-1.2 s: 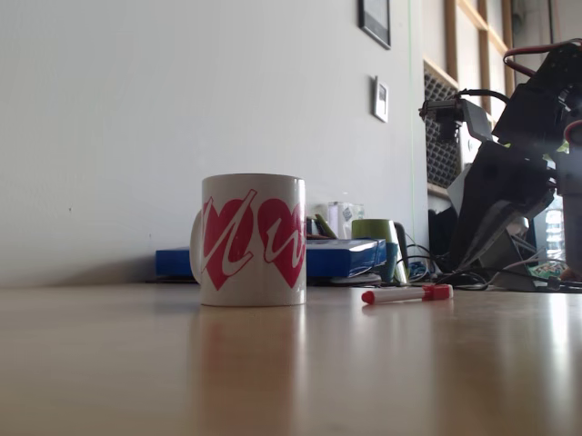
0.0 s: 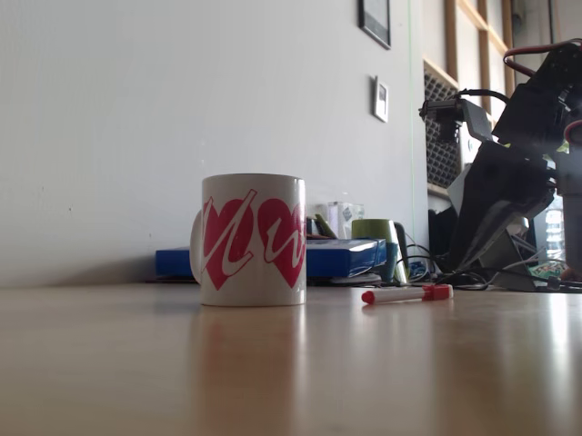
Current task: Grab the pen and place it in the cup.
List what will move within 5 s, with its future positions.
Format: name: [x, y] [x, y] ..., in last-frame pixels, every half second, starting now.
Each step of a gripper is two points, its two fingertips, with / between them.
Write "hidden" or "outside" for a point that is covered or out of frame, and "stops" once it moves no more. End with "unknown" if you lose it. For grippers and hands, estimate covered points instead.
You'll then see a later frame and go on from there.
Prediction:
red and white marker pen: [407, 294] [407, 294] [407, 294] [407, 294] [407, 294] [407, 294] [407, 294] [407, 294] [411, 294] [421, 294] [431, 293]
gripper: [452, 263]/[453, 263] [452, 263]/[453, 263] [453, 263]/[453, 263] [426, 232]/[426, 232] [403, 236]/[400, 233] [424, 271]/[413, 269] [399, 296]/[389, 292] [400, 306]/[390, 302] [414, 311]/[404, 308] [416, 311]/[406, 308] [418, 308]/[415, 307]

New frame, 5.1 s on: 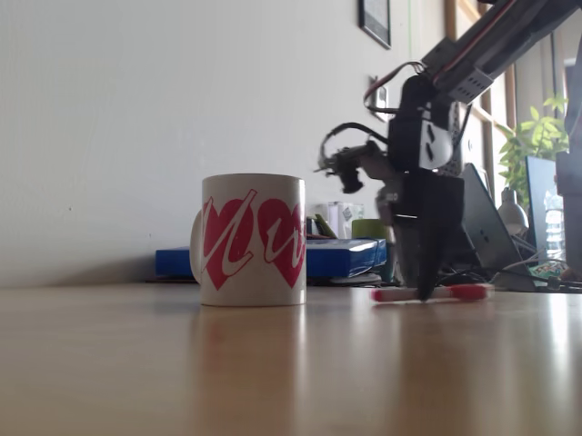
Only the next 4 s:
red and white marker pen: [433, 293] [398, 198] [356, 128] [306, 95] [254, 81] [246, 107] [252, 151] hidden hidden
gripper: [418, 303]/[416, 302] [388, 194]/[387, 192] [344, 110]/[345, 109] [293, 84]/[295, 84] [238, 70]/[240, 71] [232, 95]/[234, 96] [237, 138]/[239, 138] [236, 149]/[246, 151] [238, 153]/[248, 155]

